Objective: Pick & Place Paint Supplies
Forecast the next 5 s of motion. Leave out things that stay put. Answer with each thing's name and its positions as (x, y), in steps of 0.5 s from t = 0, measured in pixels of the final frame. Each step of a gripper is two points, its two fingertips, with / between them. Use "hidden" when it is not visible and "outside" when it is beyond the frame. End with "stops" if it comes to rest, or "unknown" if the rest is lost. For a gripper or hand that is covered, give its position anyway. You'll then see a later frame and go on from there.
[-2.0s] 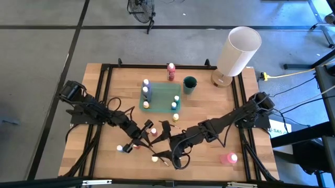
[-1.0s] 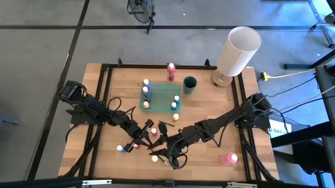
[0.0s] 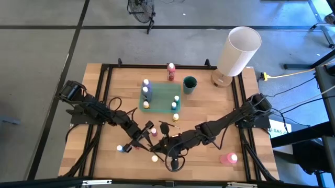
thin black paintbrush: (149, 147) (158, 139) (171, 125) (183, 110) (201, 97) hidden hidden hidden hidden hidden hidden
robot's left gripper: (153, 148)/(149, 151) (157, 140)/(152, 146) (158, 133)/(155, 139) (153, 120)/(152, 125) (146, 119)/(145, 125) (146, 117)/(145, 123) (141, 104)/(141, 110) (139, 104)/(140, 110) stops
robot's right gripper: (150, 149)/(149, 148) (160, 139)/(160, 139) (167, 135)/(167, 135) (185, 112)/(186, 111) (200, 95)/(201, 95) (200, 85)/(200, 84) (196, 72)/(196, 72) (191, 75)/(191, 74) (188, 79)/(188, 79) (186, 81)/(189, 79) (185, 81)/(190, 78)

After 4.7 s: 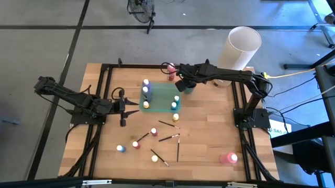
robot's left gripper: (139, 105)/(139, 110) (139, 106)/(139, 112) (137, 118)/(134, 124) (129, 135)/(126, 140) (128, 148)/(123, 153) (132, 142)/(129, 148) (131, 140)/(125, 149) (128, 141)/(124, 151) (131, 142)/(125, 150) (133, 141)/(127, 149) (135, 139)/(129, 148)
robot's right gripper: (186, 82)/(189, 80) (183, 85)/(188, 80) (178, 102)/(181, 95) (179, 114)/(181, 105) (177, 118)/(179, 110) (177, 119)/(179, 111) (176, 120)/(179, 112) (171, 126)/(174, 117) (167, 133)/(169, 124) (166, 135)/(167, 126) (166, 138)/(167, 129)

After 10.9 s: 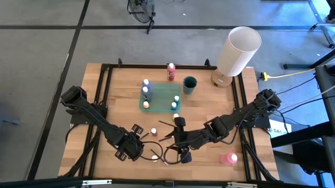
robot's left gripper: (136, 141)/(134, 145) (135, 140)/(133, 143) (134, 134)/(132, 137) (139, 123)/(136, 127) (143, 102)/(141, 106) (142, 97)/(141, 101) (133, 98)/(132, 102) (135, 97)/(134, 101) (137, 97)/(137, 101) stops
robot's right gripper: (167, 147)/(165, 137) (167, 149)/(165, 139) (172, 152)/(171, 142) (175, 157)/(175, 146) (177, 161)/(177, 150) (179, 164)/(178, 153) (179, 164)/(178, 153) (176, 159)/(176, 148) stops

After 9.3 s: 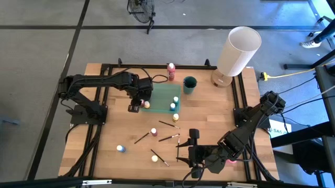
robot's left gripper: (141, 99)/(140, 103) (142, 100)/(141, 104) (142, 100)/(141, 104) (140, 102)/(139, 105) (140, 102)/(140, 106) (140, 102)/(140, 106) (140, 101)/(140, 106) (139, 100)/(138, 106) (135, 100)/(135, 106) (122, 112)/(121, 118) (120, 109)/(119, 115)
robot's right gripper: (176, 157)/(176, 147) (176, 157)/(176, 147) (176, 157)/(176, 147) (176, 157)/(176, 147) (176, 157)/(176, 147) (176, 157)/(176, 147) (176, 157)/(176, 147) (176, 157)/(176, 147) (177, 157)/(176, 147) (178, 166)/(177, 155) (178, 162)/(177, 153)

